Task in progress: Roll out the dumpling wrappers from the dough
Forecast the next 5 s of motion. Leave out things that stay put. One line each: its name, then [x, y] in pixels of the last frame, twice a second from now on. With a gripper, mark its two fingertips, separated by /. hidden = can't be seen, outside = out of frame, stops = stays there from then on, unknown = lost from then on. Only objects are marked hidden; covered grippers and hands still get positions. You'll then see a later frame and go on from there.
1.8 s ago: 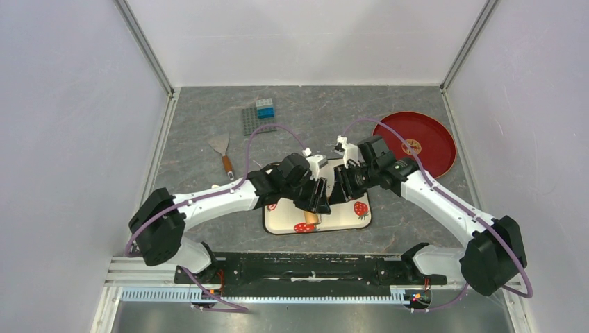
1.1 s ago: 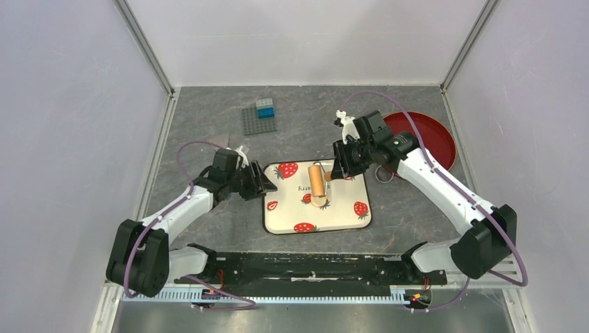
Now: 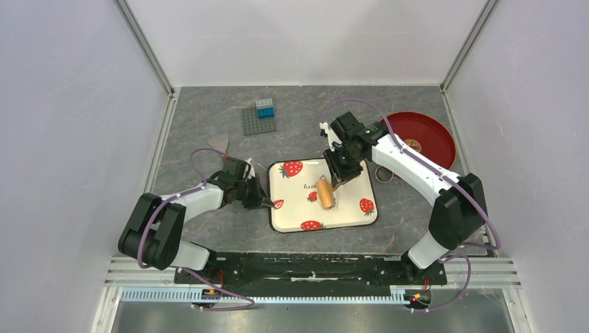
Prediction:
wooden dough roller: [330, 190] [330, 190] [329, 190] [329, 190] [329, 190] [327, 190] [326, 190] [322, 191] [318, 190] [315, 186] [322, 183]
pale dough piece: [325, 196] [325, 196] hidden hidden hidden hidden hidden hidden [317, 195] [313, 193] [318, 191]
robot's right gripper: [334, 185]/[340, 182] [335, 184]/[342, 182] [333, 183]/[339, 181] [334, 187]/[340, 184] [332, 186]/[338, 183] [330, 188]/[336, 184] [329, 188]/[335, 185] [327, 189]/[333, 186] [317, 188]/[323, 185] [317, 178]/[323, 175] [327, 175]/[333, 172]

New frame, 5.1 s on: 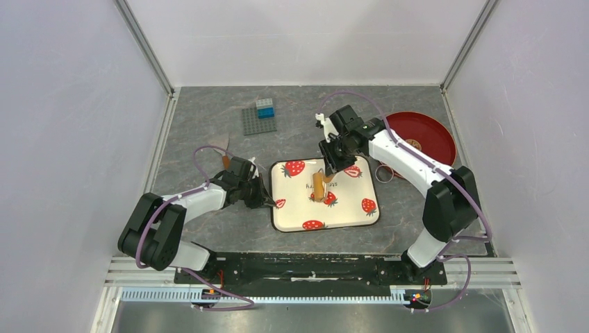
wooden dough roller: [323, 183] [326, 179] [327, 181] [324, 186] [328, 185] [333, 185] [337, 185] [338, 185] [338, 181] [336, 173] [341, 176]
robot's left gripper: [273, 205]/[273, 205] [273, 205]/[273, 205] [273, 205]/[273, 205] [264, 205]/[269, 204] [297, 195]/[303, 195] [316, 194]/[323, 194] [322, 188]/[328, 187] [310, 194]/[312, 194] [305, 192]/[310, 192] [267, 190]/[276, 187] [269, 197]/[273, 196]
robot's right gripper: [328, 174]/[334, 171] [331, 169]/[337, 167] [332, 175]/[338, 173] [333, 182]/[338, 180] [340, 182]/[346, 180] [343, 183]/[349, 180] [344, 183]/[350, 181] [345, 183]/[351, 181] [346, 179]/[352, 177] [343, 163]/[349, 161] [348, 174]/[355, 172]

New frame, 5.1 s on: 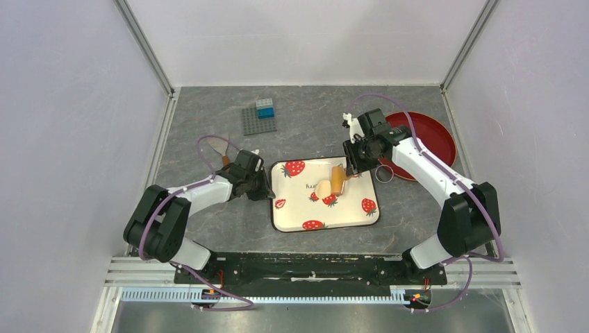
wooden dough roller: [342, 178] [341, 166] [337, 170] [336, 176] [339, 176] [345, 177] [351, 179] [336, 172] [331, 174] [333, 176] [336, 176]
robot's right gripper: [348, 174]/[355, 172] [348, 163]/[354, 160] [344, 170]/[351, 167] [343, 170]/[349, 168] [345, 170]/[351, 168] [348, 171]/[355, 169] [355, 172]/[362, 169] [339, 161]/[345, 158] [335, 170]/[342, 167] stops

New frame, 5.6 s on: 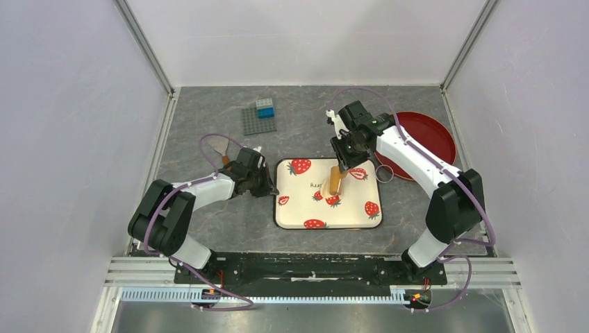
wooden dough roller: [339, 177] [341, 177] [343, 178] [346, 179] [339, 176] [337, 176] [337, 177] [337, 177] [336, 171] [333, 163] [332, 164]
robot's right gripper: [342, 170]/[348, 167] [342, 171]/[349, 168] [345, 172]/[352, 169] [348, 173]/[355, 170] [341, 164]/[348, 161] [338, 170]/[345, 166] [339, 172]/[345, 169] [339, 173]/[345, 169] [338, 156]/[345, 153] [337, 164]/[344, 161] [338, 170]/[344, 167]

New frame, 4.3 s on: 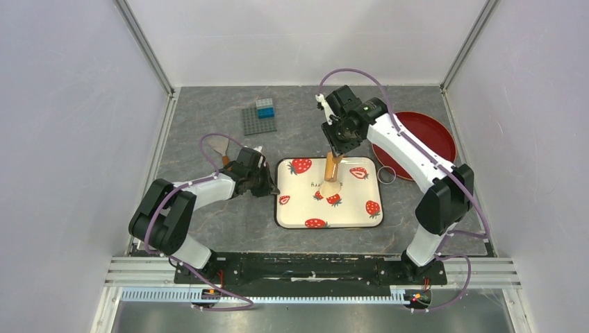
wooden dough roller: [333, 163] [332, 164] [331, 164] [332, 168] [336, 174] stops
robot's right gripper: [336, 155]/[343, 152] [338, 170]/[345, 167] [338, 169]/[344, 165] [333, 160]/[340, 156] [336, 167]/[342, 164] [331, 161]/[337, 158] stops

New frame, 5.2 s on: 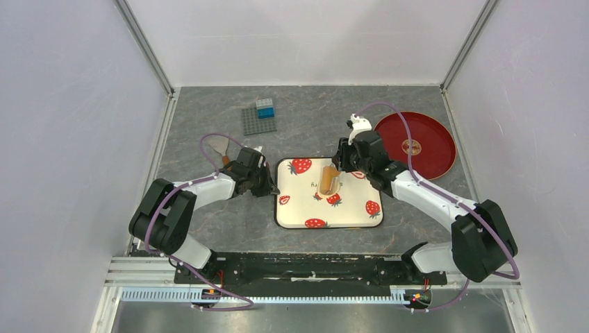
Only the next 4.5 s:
wooden dough roller: [332, 176] [332, 176] [331, 176] [329, 176] [330, 179] [339, 191] [334, 180] [327, 182] stops
robot's right gripper: [334, 163]/[341, 162] [335, 164]/[342, 163] [336, 165]/[342, 165] [335, 165]/[341, 165] [330, 163]/[337, 163] [341, 179]/[348, 177] [336, 167]/[343, 165] [328, 167]/[335, 165] stops

